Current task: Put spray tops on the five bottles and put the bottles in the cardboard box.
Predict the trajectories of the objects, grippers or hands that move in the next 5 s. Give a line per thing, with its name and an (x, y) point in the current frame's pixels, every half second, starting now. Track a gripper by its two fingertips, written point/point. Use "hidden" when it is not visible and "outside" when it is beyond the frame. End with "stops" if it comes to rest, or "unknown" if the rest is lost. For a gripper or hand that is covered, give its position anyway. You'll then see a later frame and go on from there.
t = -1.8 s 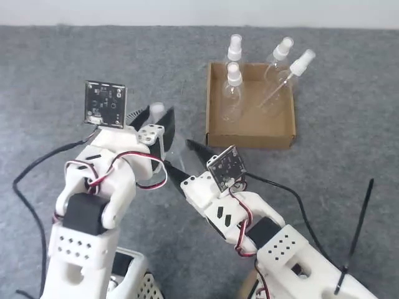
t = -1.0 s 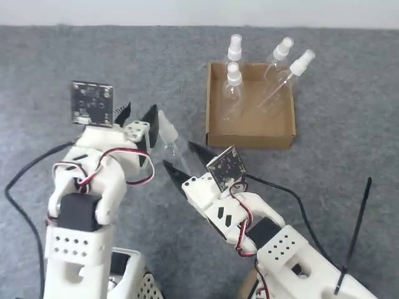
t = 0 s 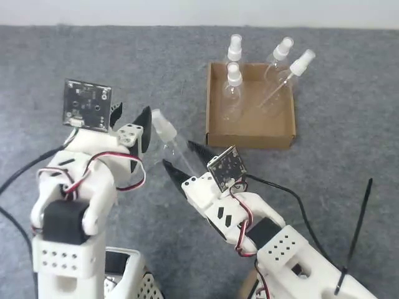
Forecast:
clear spray bottle: (176, 147) (171, 130) (165, 113) (163, 102) (178, 117) (190, 126) (203, 136) (206, 145) (198, 154) (192, 159) (191, 159)
left gripper: (122, 102)/(149, 106) (131, 114)/(162, 123) (140, 127)/(175, 140) (149, 136)/(186, 153) (152, 133)/(189, 150) (151, 134)/(189, 148) (150, 135)/(189, 146) (138, 132)/(177, 138) (130, 130)/(169, 133) stops
right gripper: (162, 159)/(188, 140) (158, 143)/(184, 125) (154, 128)/(180, 110) (152, 118)/(180, 101) (163, 131)/(193, 115) (175, 139)/(204, 125) (187, 147)/(216, 134) (190, 153)/(219, 141) (184, 161)/(212, 149) (179, 168)/(206, 155) (178, 167)/(205, 155)

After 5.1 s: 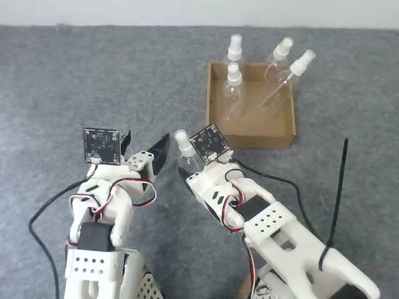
clear spray bottle: (191, 159) (191, 159) (194, 158) (197, 157) (197, 156) (195, 156) (193, 156) (224, 116) (241, 92) (237, 94) (235, 97)
right gripper: (178, 167)/(205, 155) (178, 167)/(205, 155) (181, 168)/(208, 156) (184, 168)/(210, 157) (185, 167)/(211, 156) (180, 164)/(208, 153) (176, 160)/(206, 149) (205, 118)/(237, 110) (221, 94)/(253, 86) (219, 96)/(249, 88) (217, 100)/(247, 91)

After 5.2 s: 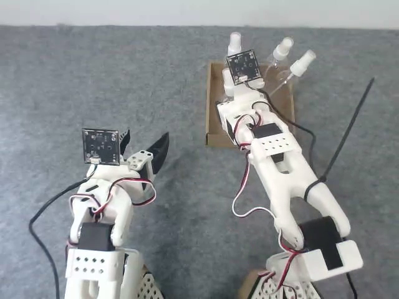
clear spray bottle: (234, 98) (236, 96) (237, 94) (238, 96) (239, 99) (239, 99) (242, 100) (247, 103) (253, 106) (232, 113) (172, 126)
clear spray bottle: hidden hidden (243, 77) (244, 79) (240, 82) (230, 89) (224, 95) stops
clear spray bottle: (285, 84) (285, 84) (285, 84) (285, 84) (285, 84) (284, 84) (283, 85) (282, 87) (281, 90) stops
left gripper: (129, 129)/(168, 131) (129, 129)/(168, 131) (129, 129)/(168, 131) (129, 129)/(168, 131) (129, 129)/(168, 131) (129, 129)/(168, 131) (129, 129)/(168, 131) (129, 129)/(168, 131) (129, 129)/(168, 131) (105, 133)/(143, 133) (45, 141)/(80, 137)
right gripper: (216, 102)/(246, 92) (217, 100)/(247, 90) (218, 98)/(249, 89) (219, 99)/(250, 91) (220, 102)/(252, 94) (220, 102)/(252, 94) (222, 105)/(254, 96) (228, 112)/(261, 100) (234, 119)/(267, 104) (213, 126)/(246, 109) (153, 134)/(185, 118)

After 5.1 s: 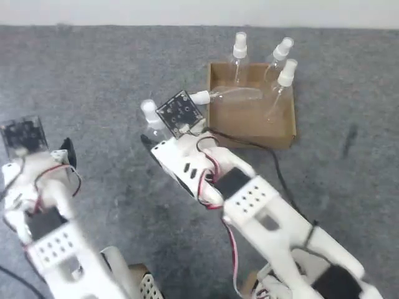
clear spray bottle: (160, 129) (153, 114) (152, 108) (153, 110) (153, 111) (154, 112) (156, 113) (154, 114) stops
left gripper: (32, 143)/(68, 138) (76, 163)/(116, 164) (66, 167)/(105, 162) (67, 168)/(107, 163) (69, 169)/(108, 165) stops
right gripper: (141, 135)/(173, 120) (139, 116)/(166, 104) (137, 112)/(163, 100) (138, 113)/(166, 101) (139, 115)/(168, 101) (142, 113)/(172, 99) (156, 100)/(186, 84) (199, 102)/(222, 76) (229, 113)/(245, 78) (231, 116)/(244, 78) (229, 114)/(239, 74)

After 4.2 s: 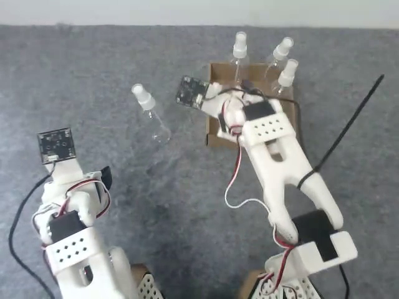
clear spray bottle: (224, 95) (224, 95) (224, 95) (224, 95) (224, 96) (224, 97) (226, 103) (226, 103) (225, 103) (223, 98) (223, 91)
right gripper: (232, 116)/(246, 80) (230, 115)/(242, 77) (228, 114)/(237, 73) (227, 112)/(234, 69) (227, 111)/(235, 66) (226, 112)/(234, 70) (227, 113)/(229, 80) (227, 113)/(228, 84) (226, 113)/(229, 86) (224, 109)/(233, 86) (222, 104)/(237, 84)

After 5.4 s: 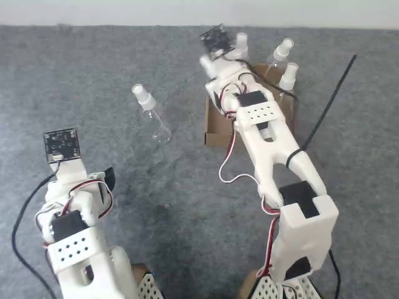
clear spray bottle: (226, 84) hidden hidden (234, 80) hidden hidden hidden hidden (232, 82) (226, 78) (222, 74)
right gripper: (221, 98)/(242, 80) (222, 93)/(243, 76) (224, 95)/(245, 77) (227, 99)/(247, 79) (228, 101)/(248, 80) (228, 102)/(249, 79) (228, 104)/(252, 77) (229, 105)/(253, 78) (229, 100)/(252, 75) (229, 92)/(254, 68) (216, 98)/(241, 74)

